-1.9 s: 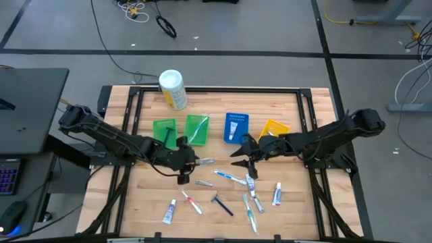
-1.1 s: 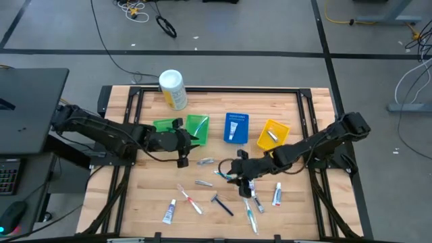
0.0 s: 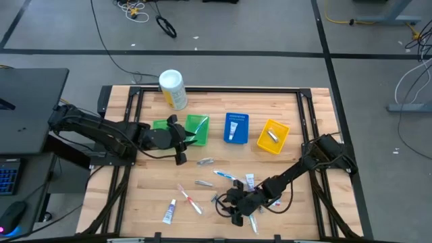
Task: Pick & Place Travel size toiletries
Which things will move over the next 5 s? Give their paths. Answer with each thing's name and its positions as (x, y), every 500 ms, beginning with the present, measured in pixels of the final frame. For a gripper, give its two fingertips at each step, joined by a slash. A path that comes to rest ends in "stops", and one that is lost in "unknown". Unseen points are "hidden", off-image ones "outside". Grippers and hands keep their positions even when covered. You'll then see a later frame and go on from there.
dark blue razor: (221, 205) (221, 205) (221, 205) (219, 199) (217, 186) (214, 171) (212, 155) (210, 139) (213, 129) (207, 128) (204, 128)
robot's left gripper: (196, 134)/(197, 140) (195, 133)/(197, 138) (196, 134)/(197, 140) (196, 135)/(197, 141) (196, 135)/(197, 141) (195, 132)/(197, 137) (178, 116)/(180, 122) (182, 127)/(184, 132) (183, 133)/(184, 138) (189, 129)/(190, 136) (207, 125)/(209, 135)
robot's right gripper: (222, 210)/(222, 203) (219, 212)/(220, 205) (222, 206)/(222, 200) (220, 197)/(220, 194) (217, 191)/(217, 189) (215, 170)/(215, 168) (215, 150)/(215, 148) (208, 142)/(208, 140) (213, 130)/(213, 127) (200, 129)/(200, 127) (199, 130)/(199, 128)

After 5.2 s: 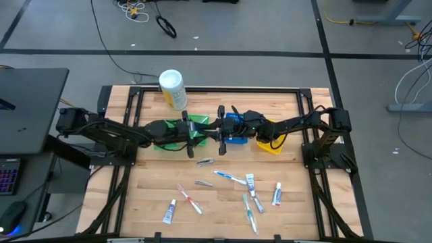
robot's left gripper: (209, 125)/(211, 134) (209, 125)/(211, 134) (210, 128)/(210, 131) (209, 129)/(210, 131) (208, 126)/(208, 127) (191, 119)/(192, 121) (169, 133)/(170, 134) (165, 145)/(167, 146) (164, 142)/(167, 145) (169, 133)/(172, 136) (181, 138)/(182, 142)
robot's right gripper: (199, 131)/(199, 129) (199, 130)/(199, 128) (199, 130)/(199, 128) (199, 128)/(199, 126) (201, 124)/(202, 118) (207, 123)/(208, 116) (208, 124)/(210, 118) (210, 126)/(211, 119) (209, 126)/(211, 120) (210, 127)/(211, 120) (210, 137)/(211, 127)

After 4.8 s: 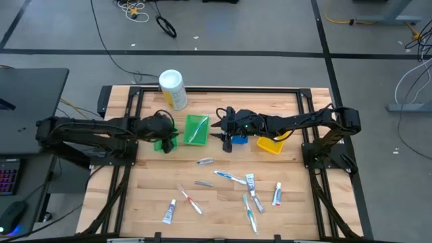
red and white toothbrush: (190, 200) (190, 200) (190, 200) (190, 201) (188, 200) (187, 200) (187, 198) (192, 188) (196, 154) (198, 124) (199, 125)
robot's left gripper: (178, 131)/(179, 135) (187, 151)/(187, 156) (190, 183)/(188, 187) (191, 192)/(189, 196) (191, 192)/(188, 197) (188, 198)/(185, 204) (190, 195)/(187, 201) (195, 189)/(195, 190) (197, 147)/(197, 149) (202, 128)/(203, 129) (199, 124)/(202, 127)
robot's right gripper: (210, 134)/(211, 126) (210, 137)/(211, 127) (210, 137)/(211, 126) (211, 140)/(213, 130) (212, 143)/(213, 132) (212, 143)/(213, 132) (212, 143)/(213, 132) (212, 143)/(213, 132) (222, 143)/(223, 133) (237, 133)/(240, 122) (236, 133)/(239, 123)

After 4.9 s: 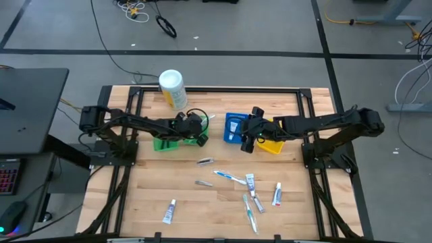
robot's left gripper: (200, 125)/(202, 127) (198, 125)/(203, 129) (198, 126)/(202, 129) (198, 127)/(202, 130) (198, 125)/(204, 130) (188, 121)/(194, 126) (189, 125)/(193, 133) (192, 137)/(193, 146) (195, 144)/(195, 153) (198, 147)/(197, 156) (198, 150)/(197, 159)
robot's right gripper: (236, 133)/(240, 122) (236, 135)/(239, 125) (236, 135)/(239, 125) (236, 135)/(239, 125) (236, 135)/(239, 125) (235, 136)/(239, 126) (233, 137)/(237, 128) (232, 157)/(234, 147) (235, 172)/(237, 162) (233, 169)/(235, 160) (229, 174)/(231, 162)

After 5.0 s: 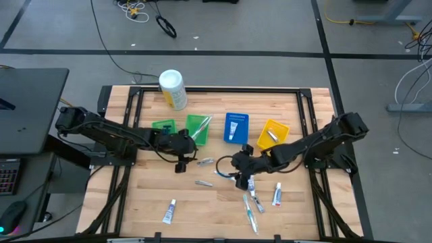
toothpaste tube with red mark: (277, 194) (277, 194) (277, 194) (277, 194) (277, 194) (274, 188) (261, 171) (245, 140) (240, 128) stops
robot's right gripper: (229, 174)/(231, 162) (254, 181)/(260, 171) (273, 191)/(285, 188) (271, 192)/(283, 190) (273, 192)/(280, 191) (272, 190)/(277, 188) (258, 169)/(263, 167) (233, 142)/(236, 140) (236, 126)/(239, 124) (236, 131)/(241, 126) (232, 129)/(238, 122)

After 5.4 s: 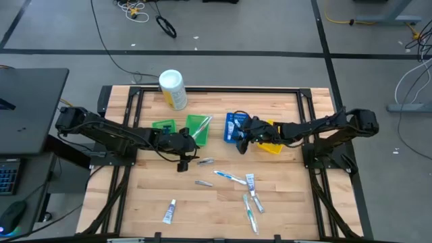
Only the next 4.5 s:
robot's left gripper: (200, 148)/(199, 157) (200, 148)/(200, 157) (200, 148)/(200, 157) (204, 145)/(204, 154) (208, 138)/(208, 148) stops
robot's right gripper: (231, 137)/(235, 130) (231, 157)/(233, 147) (241, 187)/(243, 180) (263, 206)/(269, 202) (260, 212)/(266, 206) (260, 207)/(265, 202) (263, 203)/(265, 201) (262, 203)/(264, 200) (261, 205)/(264, 199) (257, 200)/(261, 194)

